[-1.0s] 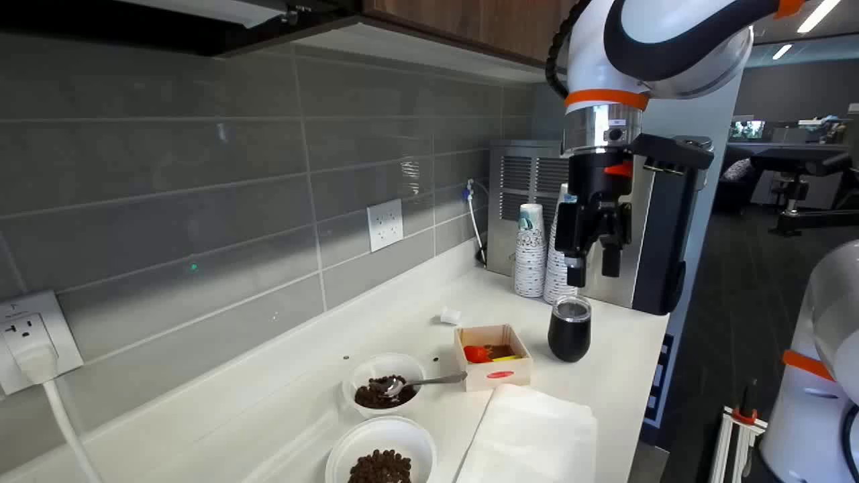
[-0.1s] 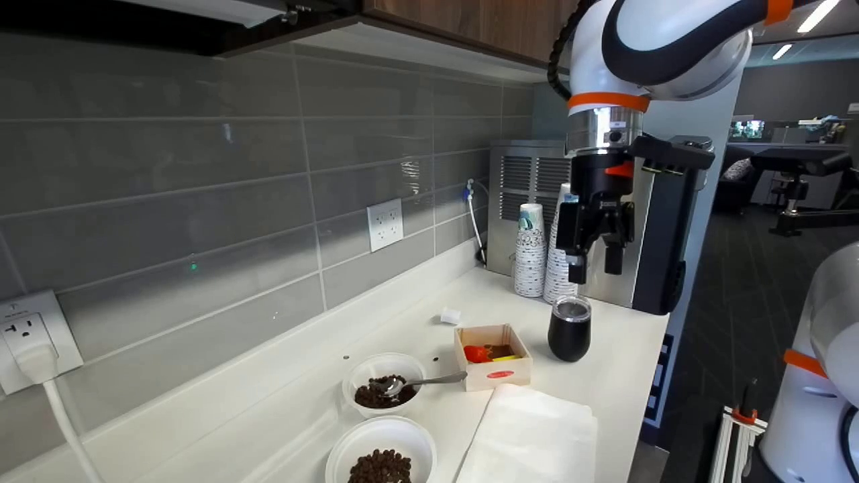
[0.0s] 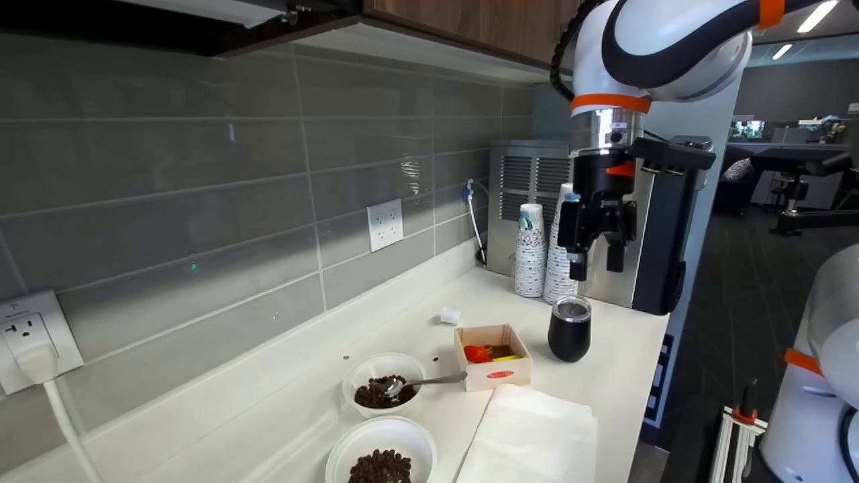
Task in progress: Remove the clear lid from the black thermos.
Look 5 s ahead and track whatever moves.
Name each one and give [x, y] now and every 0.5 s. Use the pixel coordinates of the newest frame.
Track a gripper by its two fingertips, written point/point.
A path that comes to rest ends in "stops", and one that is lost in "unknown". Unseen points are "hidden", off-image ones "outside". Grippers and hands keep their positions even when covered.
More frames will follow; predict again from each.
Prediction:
gripper: [614, 272]/[580, 281] [617, 258]/[579, 261] [595, 263]/[559, 264] [590, 275]/[555, 279] [594, 283]/[560, 288] [593, 292]/[560, 299] [590, 300]/[557, 307] [588, 304]/[554, 309] [585, 305]/[555, 310] [583, 305]/[553, 308] [581, 299]/[551, 301]

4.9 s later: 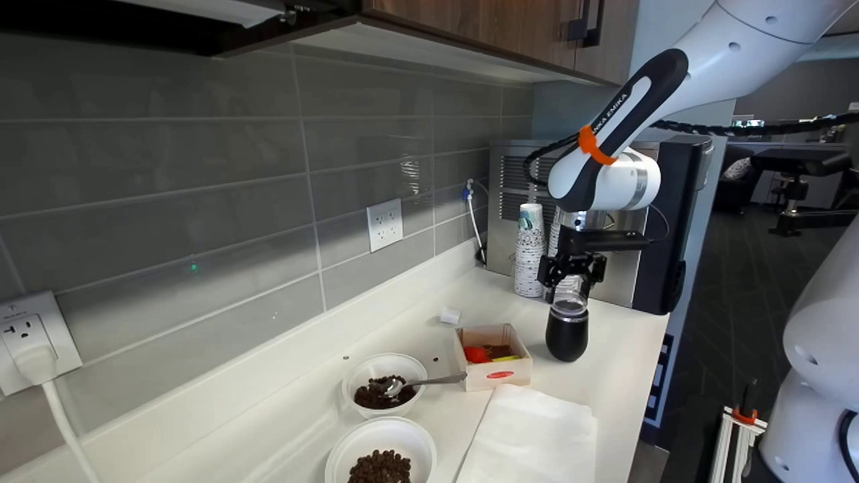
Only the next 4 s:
clear lid: [568, 299] [567, 293] [566, 286] [565, 281] [566, 296] [569, 308] [568, 314] [560, 326] [558, 329]
gripper: [582, 300]/[551, 303] [578, 286]/[547, 287] [583, 279]/[551, 277] [580, 287]/[549, 284] [581, 299]/[549, 296] [585, 317]/[553, 314] [586, 317]/[550, 314] [577, 305]/[542, 302] [575, 287]/[539, 286]

